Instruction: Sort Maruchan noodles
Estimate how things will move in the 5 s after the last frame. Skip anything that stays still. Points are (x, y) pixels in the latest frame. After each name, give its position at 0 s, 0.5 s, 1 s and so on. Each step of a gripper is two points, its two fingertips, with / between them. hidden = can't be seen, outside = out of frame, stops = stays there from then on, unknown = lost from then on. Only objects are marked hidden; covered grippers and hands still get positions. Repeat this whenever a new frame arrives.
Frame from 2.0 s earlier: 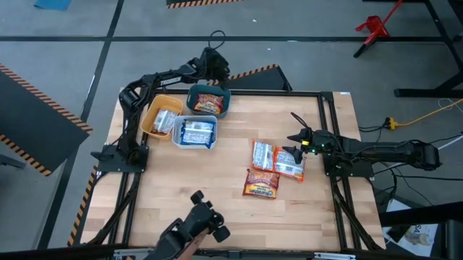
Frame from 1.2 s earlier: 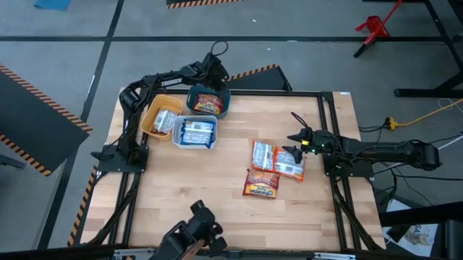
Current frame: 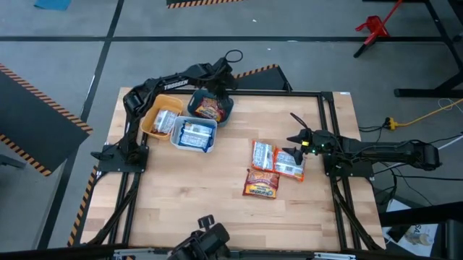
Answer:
orange noodle packet: (263, 156) (263, 156) (263, 156) (263, 156) (263, 157) (264, 158) (264, 159) (263, 157) (259, 154) (246, 134) (207, 103)
robot's left gripper: (226, 94)/(227, 98) (238, 100)/(239, 104) (251, 146)/(250, 153) (260, 140)/(259, 150) (260, 138)/(260, 147) (256, 144)/(257, 154) (256, 149)/(257, 155) (255, 151)/(255, 151) (254, 148)/(254, 148) (246, 131)/(246, 131) (202, 95)/(202, 95)

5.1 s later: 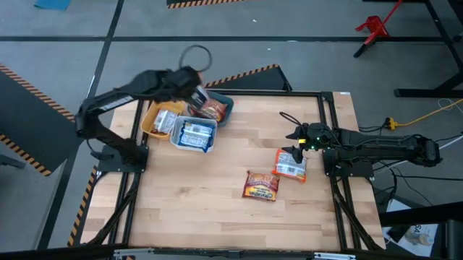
orange noodle packet: (198, 96) (168, 108) (163, 120) stops
robot's left gripper: (192, 90)/(192, 90) (164, 99)/(164, 99) (156, 117)/(156, 117) (158, 109)/(158, 110) (162, 106)/(163, 111) (177, 116)/(179, 121) (174, 119)/(177, 124) (166, 121)/(169, 126) (180, 111)/(183, 115) (179, 116)/(183, 120) (179, 120)/(183, 123)

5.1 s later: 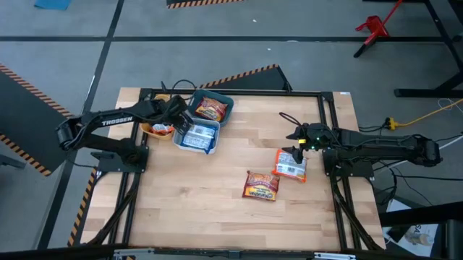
robot's left gripper: (177, 117)/(182, 121) (174, 112)/(179, 116) (171, 119)/(176, 122) (166, 122)/(171, 126) (211, 124)/(214, 129) (245, 157)/(245, 168) (256, 164)/(255, 178) (254, 166)/(251, 179) (252, 171)/(249, 183) (253, 173)/(250, 182) (253, 177)/(253, 178)

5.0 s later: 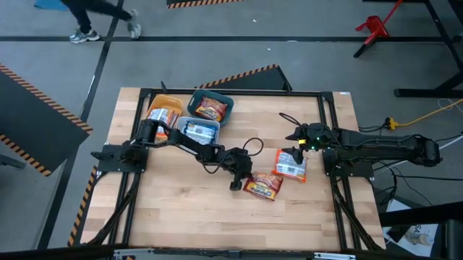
red and yellow noodle packet: (263, 186) (265, 183) (258, 169) (242, 135) (218, 103) (211, 100) (211, 104) stops
robot's left gripper: (253, 177)/(253, 178) (256, 176)/(256, 177) (252, 166)/(252, 166) (235, 131)/(235, 131) (211, 96)/(211, 96) (205, 94)/(205, 94) (206, 98)/(206, 98) (200, 95)/(200, 96) (201, 92)/(202, 98) (239, 114)/(236, 123) (251, 133)/(248, 144)
robot's right gripper: (282, 149)/(285, 139) (282, 148)/(286, 138) (282, 148)/(286, 138) (282, 148)/(286, 138) (283, 149)/(287, 139) (283, 148)/(288, 138) (283, 148)/(288, 138) (283, 148)/(288, 138) (283, 148)/(288, 138) (286, 146)/(292, 137) (288, 148)/(295, 144)

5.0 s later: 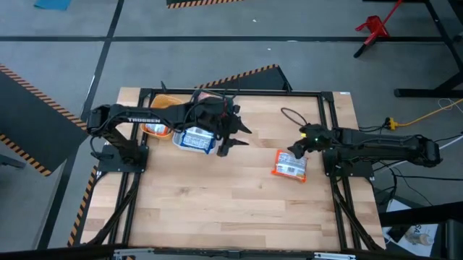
orange noodle packet: (290, 165) (290, 165) (290, 165) (287, 168) (270, 178) (266, 179) (248, 184) (234, 188) stops
robot's left gripper: (251, 133)/(248, 144) (251, 135)/(249, 145) (250, 135)/(248, 145) (250, 136)/(248, 146) (246, 140)/(244, 150) (244, 150)/(242, 159) (244, 153)/(242, 162) (226, 162)/(225, 171) (215, 181)/(214, 192) (214, 178)/(214, 191) (221, 180)/(221, 194)
robot's right gripper: (288, 148)/(295, 144) (311, 143)/(315, 142) (311, 150)/(311, 150) (304, 156)/(304, 156) (261, 161)/(261, 161) (288, 167)/(288, 167) (265, 174)/(265, 174) (250, 165)/(250, 165) (267, 169)/(268, 167) (265, 175)/(269, 163) (265, 175)/(269, 163)

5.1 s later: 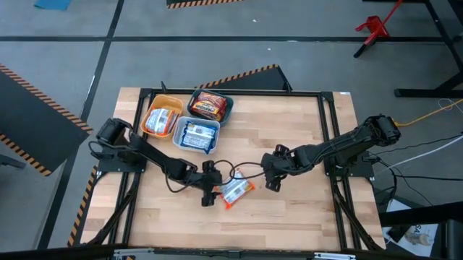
orange noodle packet: (234, 188) (239, 185) (243, 181) (233, 171) (221, 150) (190, 120) (169, 108) (163, 107) (162, 105) (160, 106) (160, 108)
robot's left gripper: (222, 180)/(222, 193) (225, 180)/(226, 189) (232, 182)/(232, 182) (230, 173)/(230, 173) (223, 154)/(223, 154) (183, 116)/(184, 116) (165, 107)/(165, 107) (161, 105)/(161, 105) (164, 109)/(164, 109) (159, 103)/(159, 103) (166, 109)/(166, 109)
robot's right gripper: (265, 175)/(269, 163) (264, 174)/(268, 162) (264, 174)/(268, 161) (265, 168)/(269, 156) (267, 164)/(272, 151) (267, 163)/(272, 151) (266, 162)/(271, 149) stops

